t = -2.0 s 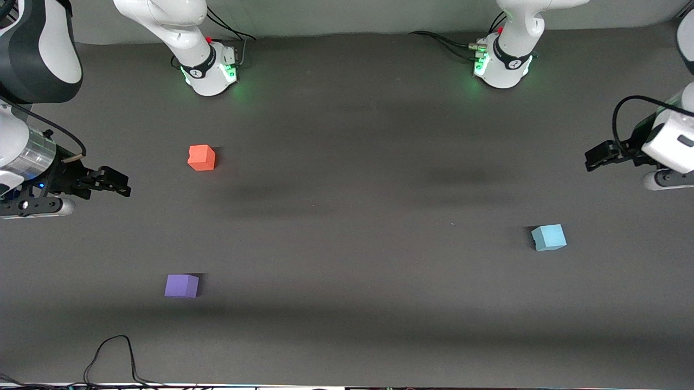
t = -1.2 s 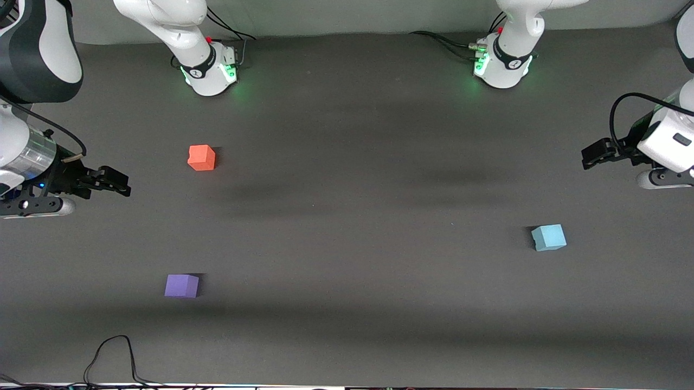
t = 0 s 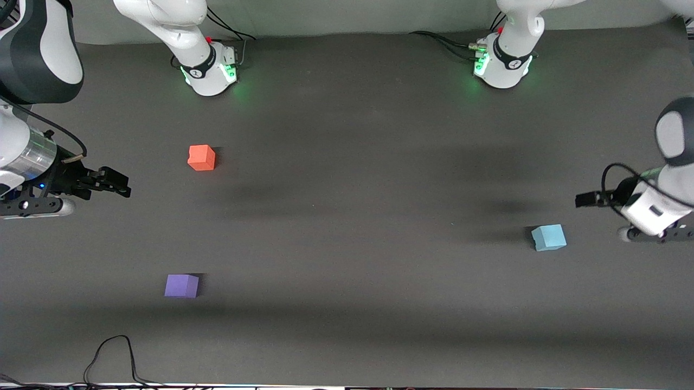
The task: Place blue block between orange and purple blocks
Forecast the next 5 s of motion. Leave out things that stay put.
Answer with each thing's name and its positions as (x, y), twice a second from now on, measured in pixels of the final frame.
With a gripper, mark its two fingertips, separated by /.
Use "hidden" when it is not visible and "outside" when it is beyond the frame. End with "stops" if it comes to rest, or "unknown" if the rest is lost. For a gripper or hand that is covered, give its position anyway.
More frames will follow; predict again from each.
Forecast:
light blue block: (549, 237) (549, 237) (549, 237) (552, 236) (589, 202) (632, 130) (462, 147) (332, 177) hidden hidden (316, 190)
robot's left gripper: (578, 205)/(615, 204) (554, 235)/(585, 234) (536, 242)/(565, 241) (541, 241)/(559, 240) (575, 210)/(596, 208) (614, 140)/(640, 138) (454, 152)/(477, 148) (320, 186)/(338, 180) (308, 194)/(324, 189) (311, 205)/(338, 194) (380, 224)/(413, 210)
robot's right gripper: (93, 196)/(129, 194) (92, 196)/(128, 194) (93, 196)/(129, 193) (96, 195)/(132, 193) (100, 196)/(131, 194) (97, 195)/(134, 193) (99, 189)/(136, 187) (101, 188)/(137, 186) (102, 190)/(138, 188) (113, 191)/(150, 188) (191, 208)/(226, 198)

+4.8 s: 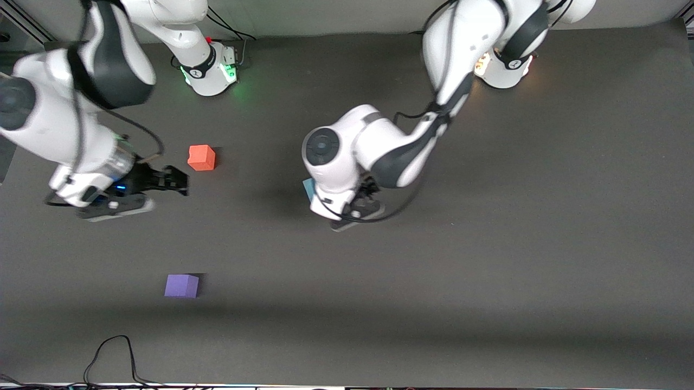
light blue block: (316, 190) (316, 190) (316, 190) (301, 197) (287, 204) (244, 212) (198, 218) stops
robot's left gripper: (341, 211)/(370, 198) (466, 225)/(502, 213) (574, 191)/(615, 183) (576, 173)/(619, 168) (579, 173)/(621, 167) (573, 162)/(616, 157) (577, 156)/(620, 150) (578, 156)/(620, 150) (578, 156)/(621, 150) (579, 156)/(622, 150) (584, 153)/(628, 146)
robot's right gripper: (151, 200)/(187, 193) (247, 209)/(280, 198) (295, 211)/(323, 202) (304, 199)/(331, 191) (306, 196)/(322, 192) (230, 218)/(248, 216) (186, 217)/(203, 217) (193, 219)/(208, 219) (179, 220)/(207, 221) (130, 191)/(165, 192) (101, 153)/(141, 153)

